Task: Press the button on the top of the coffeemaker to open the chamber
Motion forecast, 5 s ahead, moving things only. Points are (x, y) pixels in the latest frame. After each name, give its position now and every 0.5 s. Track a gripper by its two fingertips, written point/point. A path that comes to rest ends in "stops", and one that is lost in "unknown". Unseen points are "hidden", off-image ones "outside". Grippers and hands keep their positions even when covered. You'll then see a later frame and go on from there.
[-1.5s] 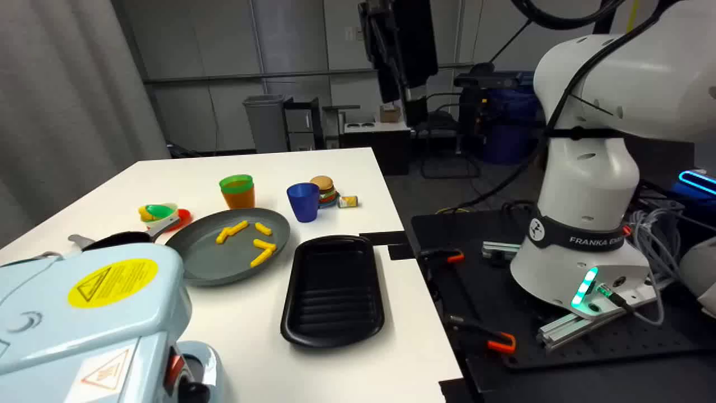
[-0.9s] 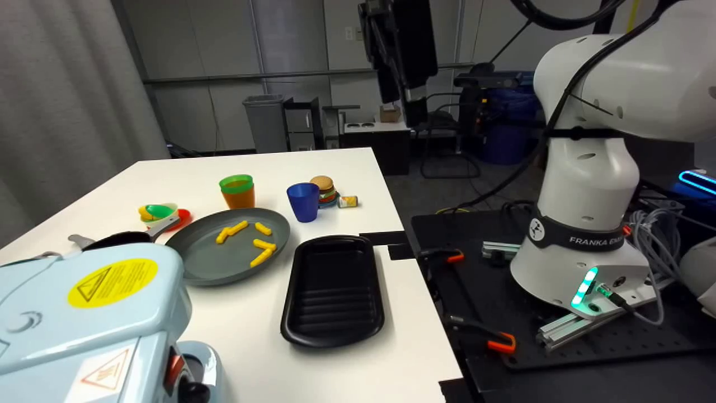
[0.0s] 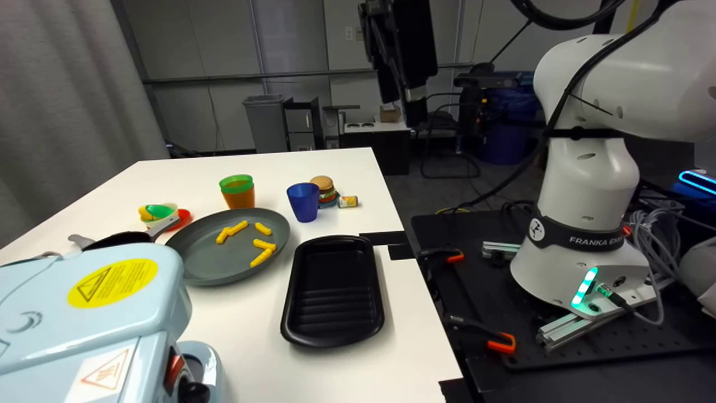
gripper: (390, 100)/(414, 122) (390, 101)/(413, 124) (394, 114)/(408, 130) (386, 127)/(387, 128) (354, 131)/(354, 131) (316, 133)/(316, 134) (269, 148)/(269, 149) (211, 167)/(211, 167) (150, 192)/(150, 192) (102, 211)/(102, 212) (83, 245)/(82, 246)

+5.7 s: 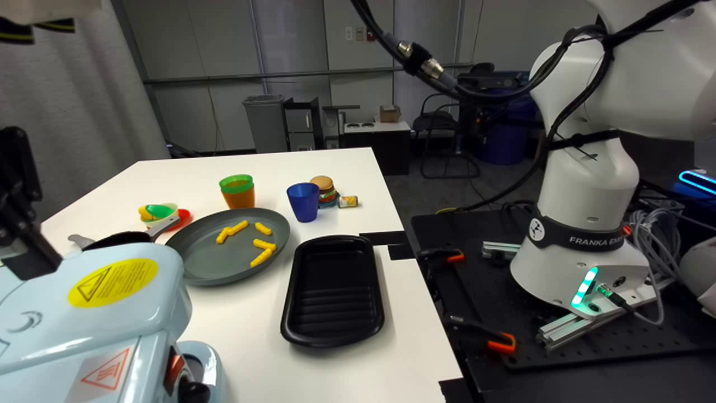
light blue coffeemaker filter chamber: (136, 298) (136, 298) (136, 298) (136, 298) (136, 298) (138, 296) (159, 271) (164, 264) stops
gripper: (44, 267)/(44, 267) (31, 283)/(30, 283) (28, 292)/(28, 293) (22, 300)/(22, 301) (25, 310)/(24, 311) (29, 309)/(28, 310) (30, 311)/(30, 312) (32, 310)/(31, 311) (33, 308)/(33, 309) (60, 303)/(60, 303) (90, 263)/(90, 263)

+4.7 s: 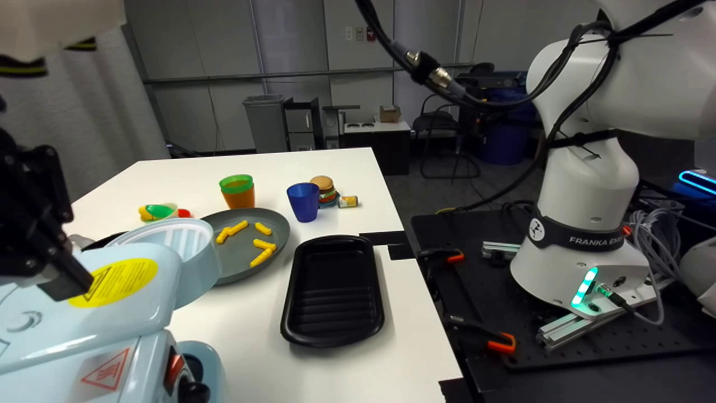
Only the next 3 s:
gripper: (76, 288)/(75, 289) (110, 241)/(109, 242) (189, 194)/(188, 194) (264, 166)/(263, 166) (309, 153)/(309, 156) (328, 138)/(326, 163) (329, 124)/(326, 160)

